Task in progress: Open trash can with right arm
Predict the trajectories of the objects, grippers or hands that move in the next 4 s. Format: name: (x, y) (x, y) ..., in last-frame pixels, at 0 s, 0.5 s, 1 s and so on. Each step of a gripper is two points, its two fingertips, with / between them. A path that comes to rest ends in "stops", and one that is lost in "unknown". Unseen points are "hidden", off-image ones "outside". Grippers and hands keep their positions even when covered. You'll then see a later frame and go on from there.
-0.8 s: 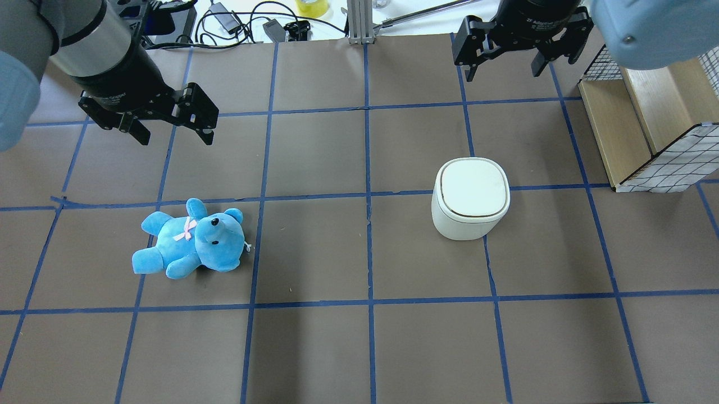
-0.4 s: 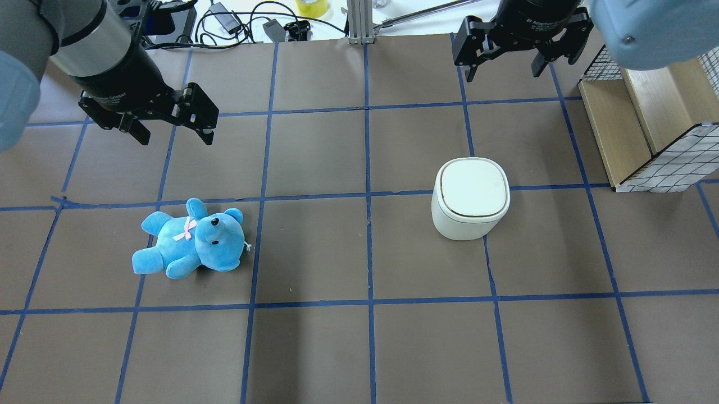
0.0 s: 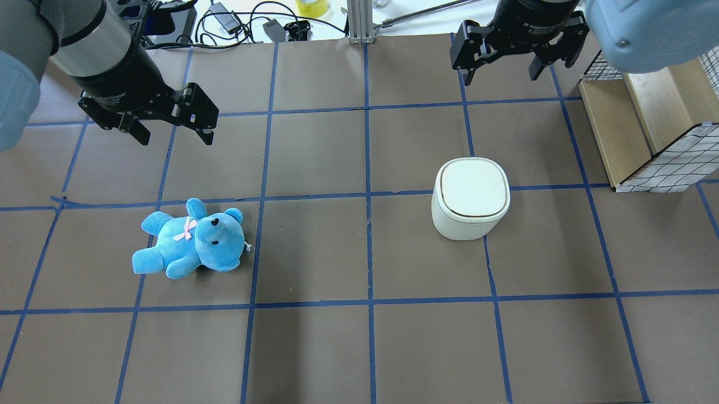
robot's right gripper: (468, 80)/(529, 76) (478, 123)/(501, 122) (479, 181)/(479, 181) (475, 197)/(475, 197) (475, 197)/(475, 197) (474, 198)/(474, 198) (465, 159)/(485, 158) (458, 94)/(513, 91) (466, 81)/(527, 77)

